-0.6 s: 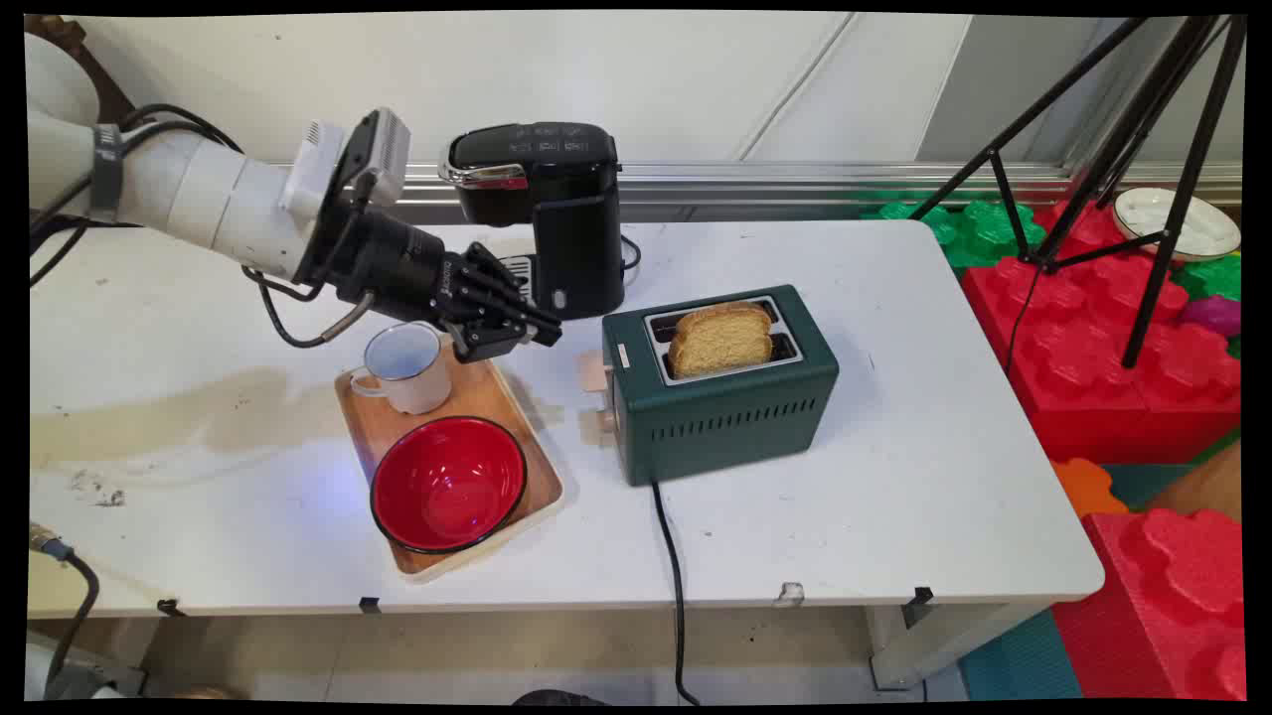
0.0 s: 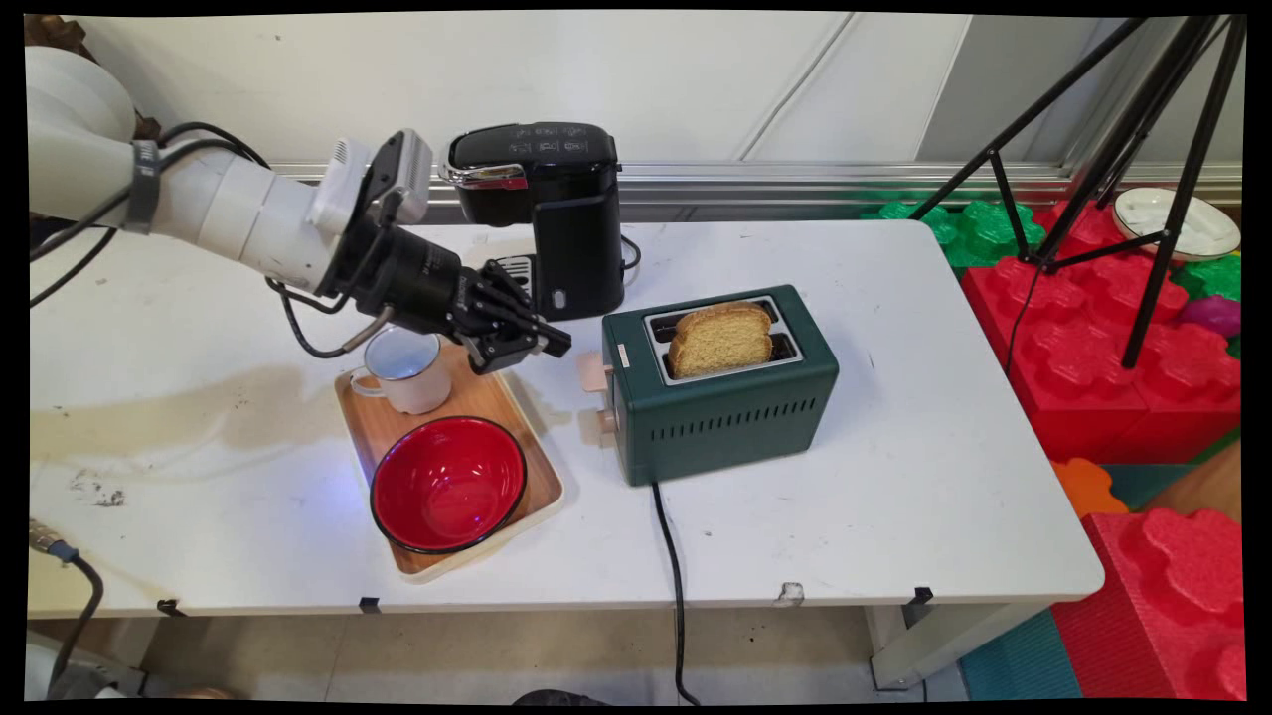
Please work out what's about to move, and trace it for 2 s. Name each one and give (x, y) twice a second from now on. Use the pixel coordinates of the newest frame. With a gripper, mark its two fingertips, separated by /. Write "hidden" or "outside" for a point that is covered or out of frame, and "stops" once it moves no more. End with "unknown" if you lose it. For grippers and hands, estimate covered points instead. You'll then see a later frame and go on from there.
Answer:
beige toaster lever: (592, 371) (593, 374) (595, 382) (597, 396) (598, 401)
black robot gripper: (570, 340)/(562, 352) (583, 353)/(575, 365) (594, 366)/(586, 378) (595, 380)/(587, 392) (596, 385)/(588, 397)

